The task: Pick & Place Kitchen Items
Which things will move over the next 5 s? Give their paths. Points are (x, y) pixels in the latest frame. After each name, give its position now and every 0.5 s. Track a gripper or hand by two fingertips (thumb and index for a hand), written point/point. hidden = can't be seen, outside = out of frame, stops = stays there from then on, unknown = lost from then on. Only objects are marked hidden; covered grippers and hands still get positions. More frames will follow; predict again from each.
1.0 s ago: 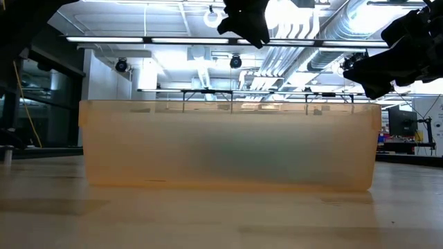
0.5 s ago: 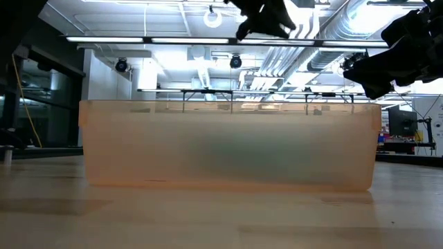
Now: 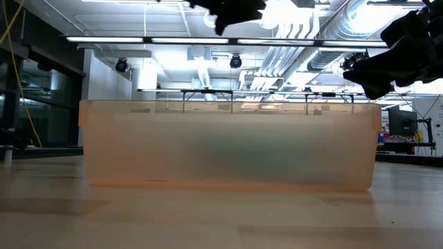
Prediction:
left robot hand: (219, 33)/(261, 17) (179, 38)/(211, 11) (145, 54)/(170, 21) (126, 67)/(142, 23) (103, 67)/(128, 34) (91, 70)/(120, 41) (92, 73)/(117, 46) (91, 79)/(116, 61) (90, 85)/(115, 69) stops
robot's left gripper: (266, 15)/(268, 6) (213, 6)/outside (172, 15)/(167, 6) (142, 20)/(136, 10) (129, 29)/(124, 21) (119, 35)/(113, 27) (115, 39)/(108, 32) (114, 57)/(107, 52) (112, 68)/(105, 64) stops

